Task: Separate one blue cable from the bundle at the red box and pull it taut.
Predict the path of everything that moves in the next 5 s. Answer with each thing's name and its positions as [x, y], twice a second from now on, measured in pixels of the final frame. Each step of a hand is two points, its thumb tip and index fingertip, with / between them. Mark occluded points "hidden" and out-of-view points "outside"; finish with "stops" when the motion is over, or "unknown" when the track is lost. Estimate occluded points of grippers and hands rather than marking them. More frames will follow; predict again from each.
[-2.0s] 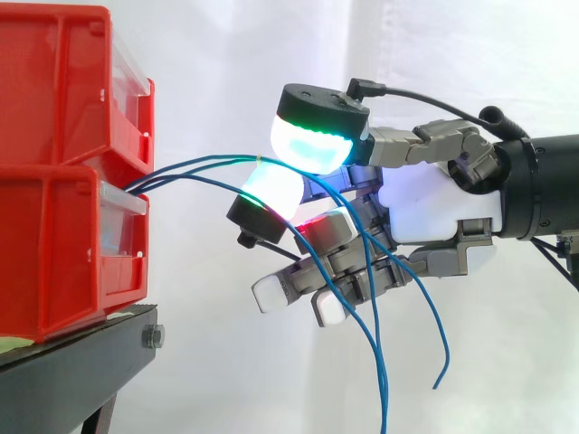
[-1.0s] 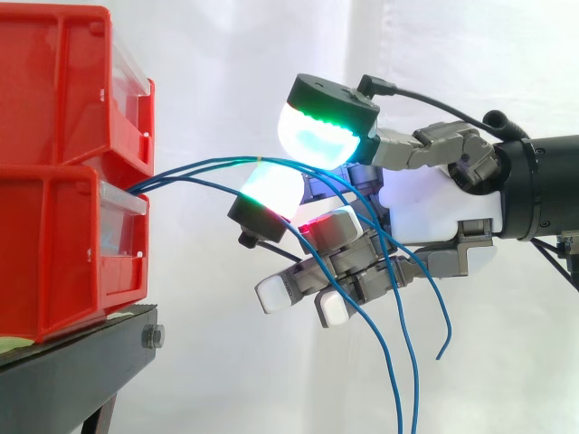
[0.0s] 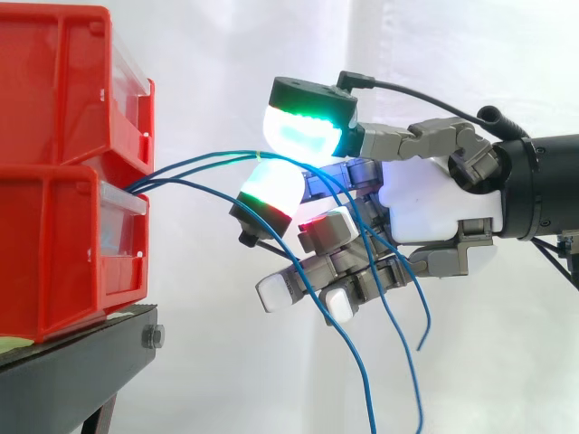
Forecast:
blue cable: [346, 193] [346, 194] [352, 192] [363, 188] [362, 185] [359, 186] [351, 191] [345, 195] [346, 195] [354, 194] [360, 187]
blue cable with yellow band: [319, 176] [318, 175] [323, 181] [331, 193] [329, 186] [331, 183] [327, 183] [324, 182] [322, 178] [330, 178] [332, 170]
five-fingered robot hand: [289, 155]/[284, 166] [289, 157]/[285, 166] [299, 164]/[287, 167] [313, 177]/[288, 167] [307, 165]/[287, 166] [305, 156]/[287, 166] [302, 160]/[288, 166] [301, 163]/[289, 167] [301, 163]/[289, 167] [299, 159]/[290, 167] [290, 150]/[291, 163]

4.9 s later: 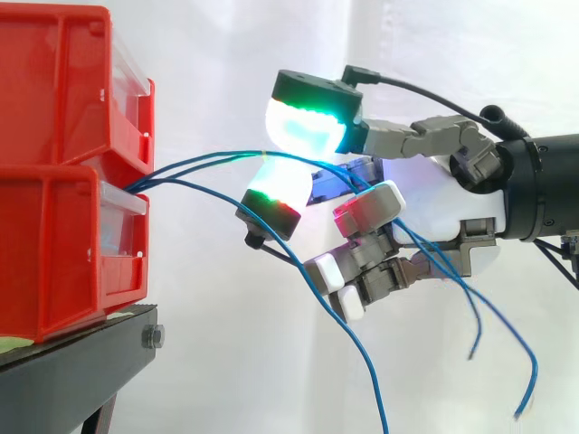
five-fingered robot hand: [290, 150]/[291, 164] [290, 149]/[292, 162] [290, 138]/[291, 162] [298, 156]/[293, 165] [304, 162]/[295, 166] [300, 157]/[293, 166] [304, 163]/[293, 166] [302, 153]/[292, 164] [301, 157]/[294, 163] [302, 158]/[295, 162] [302, 152]/[294, 161]

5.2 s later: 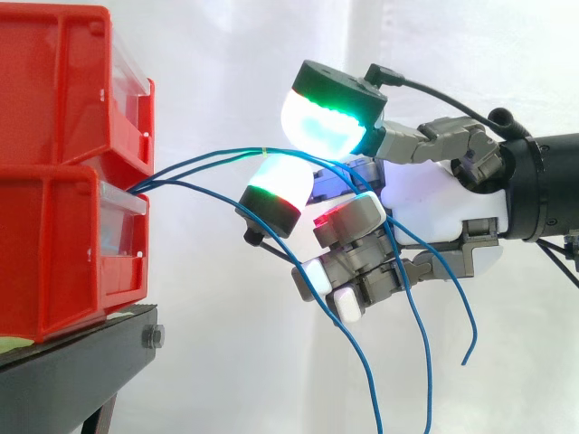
blue cable: [359, 180] [354, 182] [347, 186] [351, 167] [360, 172] [353, 171] [351, 176] [362, 172] [354, 166] [353, 176] [353, 185]
blue cable with yellow band: [332, 169] [331, 170] [332, 173] [329, 175] [333, 181] [341, 178] [342, 175] [344, 198] [336, 187] [332, 178] [327, 169]
blue cable: [299, 265] [299, 265] [301, 265] [293, 266] [294, 267] [291, 267] stops
five-fingered robot hand: [302, 149]/[293, 161] [298, 147]/[293, 161] [297, 153]/[294, 161] [304, 160]/[295, 159] [309, 165]/[296, 159] [299, 154]/[293, 156] [293, 148]/[292, 157] [308, 169]/[294, 159] [299, 158]/[287, 155] [294, 155]/[290, 158] [289, 151]/[294, 161]

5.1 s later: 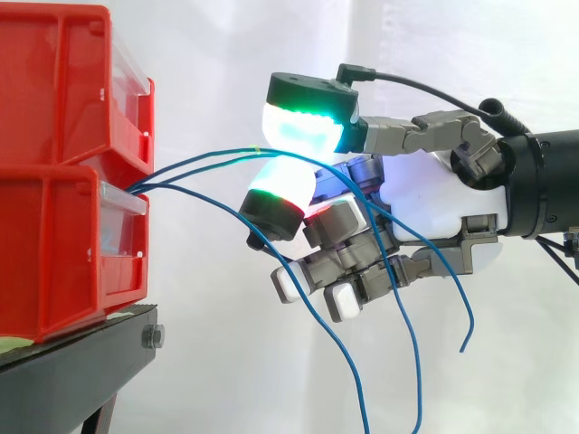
blue cable: [353, 187] [358, 187] [353, 186] [347, 185] [346, 183] [348, 181] [348, 180] [348, 179] [348, 178] [350, 179] [350, 163]
blue cable with yellow band: [327, 167] [338, 203] [342, 198] [346, 193] [347, 192] [342, 198] [324, 226] [306, 254] [306, 262] [335, 240] [321, 253]
blue cable: [287, 268] [286, 268] [287, 268] [289, 268] [291, 267] [292, 267] [289, 268] [287, 270] [287, 270] [293, 268] [300, 266]
five-fingered robot hand: [289, 150]/[295, 162] [312, 178]/[288, 161] [303, 165]/[287, 158] [294, 152]/[286, 156] [289, 145]/[287, 154] [288, 143]/[288, 154] [289, 143]/[289, 154] [291, 144]/[290, 154] [292, 144]/[290, 153] [293, 144]/[290, 152] [305, 141]/[301, 149]

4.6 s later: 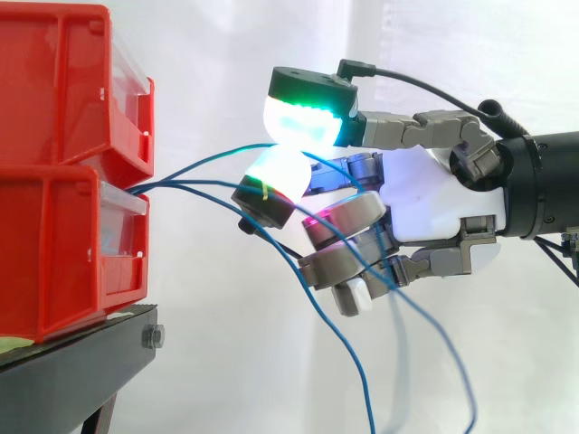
blue cable: [350, 179] [349, 159] [365, 163] [381, 175] [389, 213] [402, 246] [419, 232] [425, 221] stops
blue cable with yellow band: [340, 236] [317, 257] [317, 259] [321, 259] [313, 267] [314, 273] [315, 272] stops
blue cable: [294, 268] [302, 266] [312, 262] [315, 263] [298, 274] [293, 273] [291, 274] stops
five-fingered robot hand: [293, 144]/[289, 152] [307, 140]/[304, 148] [335, 151]/[334, 159] [354, 163]/[354, 171] [372, 203]/[369, 211] [434, 245]/[430, 253] [489, 233]/[485, 242] [505, 221]/[501, 231] stops

